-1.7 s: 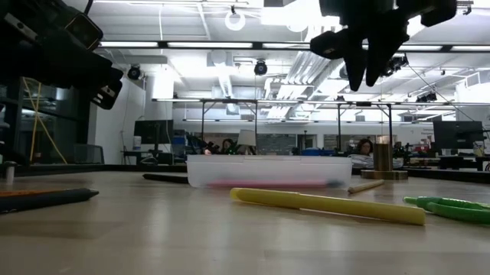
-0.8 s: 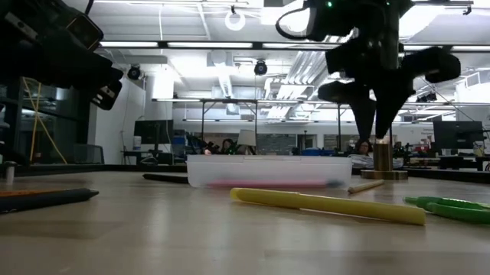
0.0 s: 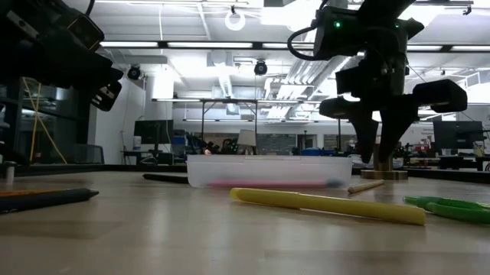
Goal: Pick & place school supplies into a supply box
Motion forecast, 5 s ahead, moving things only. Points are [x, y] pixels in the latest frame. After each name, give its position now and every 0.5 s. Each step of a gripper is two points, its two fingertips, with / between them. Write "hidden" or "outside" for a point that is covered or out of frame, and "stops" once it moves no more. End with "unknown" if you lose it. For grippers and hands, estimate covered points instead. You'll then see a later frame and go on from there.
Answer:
yellow wooden pencil: [367, 186] [367, 186] [367, 186] [367, 186] [368, 186] [364, 185] [365, 182] [383, 170] [386, 146] [337, 110] [290, 68]
translucent plastic supply box: [269, 171] [269, 171] [269, 171] [269, 171] [269, 171] [264, 171] [260, 171] stops
red pen: [274, 184] [274, 184] [274, 184] [274, 184] [274, 184] [268, 184] [263, 183] stops
robot's right gripper: [377, 164]/[366, 163] [372, 163]/[361, 162] [375, 172]/[364, 171] [384, 188]/[373, 185] [376, 187]/[369, 186] [377, 190]/[375, 190] [384, 187]/[384, 187] [401, 176]/[400, 176] [409, 153]/[409, 153] [362, 107]/[362, 107] [307, 89]/[307, 90]

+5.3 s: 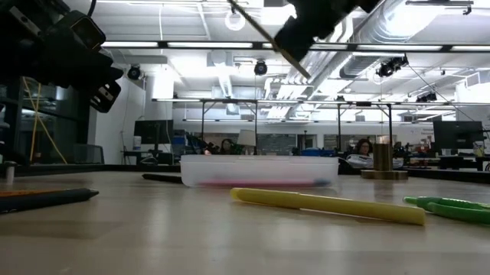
yellow wooden pencil: [268, 37] hidden hidden hidden hidden hidden hidden hidden [263, 29] [268, 55] [273, 80]
robot's right gripper: [275, 47]/[275, 47] outside outside outside outside outside outside outside [267, 39]/[267, 39] [278, 78]/[278, 78] [284, 89]/[284, 89]

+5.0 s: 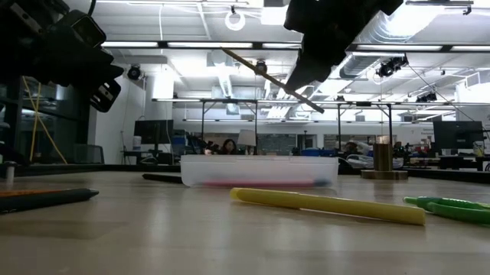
yellow wooden pencil: [273, 80] [271, 94] [269, 108] [267, 122] [266, 134] [265, 145] [266, 158] [267, 170] [266, 181] stops
robot's right gripper: [284, 89]/[284, 89] [285, 89]/[285, 89] [282, 116]/[282, 117] [280, 131]/[280, 131] [278, 135]/[278, 135] [281, 153]/[281, 153] [283, 167]/[283, 167] [285, 167]/[285, 168] [282, 166]/[283, 168] [274, 135]/[275, 140] [266, 50]/[266, 57]

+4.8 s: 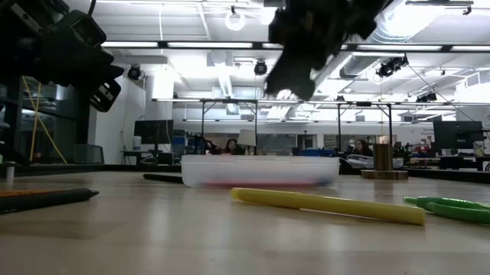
robot's left gripper: [123, 71]/[111, 58] [126, 59]/[115, 44] [128, 52]/[117, 37] [136, 41]/[127, 25] [146, 45]/[139, 31] [146, 59]/[141, 46] [148, 63]/[144, 50] [156, 74]/[154, 63] [171, 102]/[173, 95] [162, 122]/[159, 122] [165, 123]/[159, 125]
robot's right gripper: [264, 85]/[264, 91] [283, 11]/[282, 19] outside outside outside outside outside outside outside outside outside

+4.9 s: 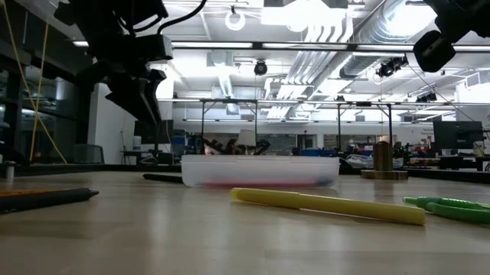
black pen: [171, 179] [171, 179] [171, 179] [171, 179] [171, 179] [171, 179] [170, 179] [169, 179] [165, 179] [162, 179] [155, 178]
robot's left gripper: [163, 124]/[156, 126] [169, 136]/[161, 139] [170, 151]/[162, 155] [173, 152]/[164, 156] [180, 167]/[171, 170] [173, 176]/[162, 180] [172, 182]/[161, 185] [171, 183]/[161, 185] [166, 193]/[157, 195] [162, 193]/[159, 194] [156, 192]/[153, 193]
robot's right gripper: outside outside outside outside outside outside/[421, 1] [431, 10]/[421, 22] [428, 35]/[419, 44] [431, 32]/[422, 42] [435, 30]/[425, 40] [441, 26]/[430, 36]

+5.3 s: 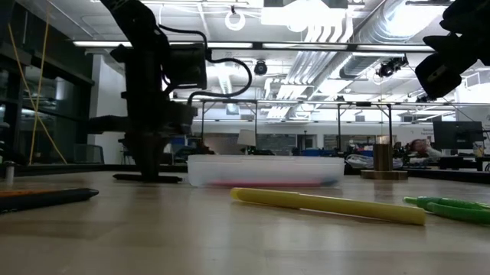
black pen: [148, 178] [114, 170] [97, 160] [126, 115] [177, 50] [187, 26] [217, 1] hidden hidden [259, 50] [253, 103]
robot's left gripper: [145, 186]/[142, 186] [104, 175]/[101, 176] [104, 168]/[101, 168] [133, 122]/[131, 121] [188, 54]/[188, 50] [199, 35]/[202, 31] outside outside outside [272, 52]/[274, 48] [261, 112]/[263, 110]
robot's right gripper: [441, 26]/[430, 36] [441, 26]/[430, 36] [441, 25]/[430, 36] [441, 26]/[430, 36] [441, 25]/[430, 36] [441, 26]/[430, 37] [441, 27]/[430, 38] [441, 30]/[430, 40] [441, 30]/[430, 41] [441, 31]/[430, 41] [435, 37]/[424, 46]

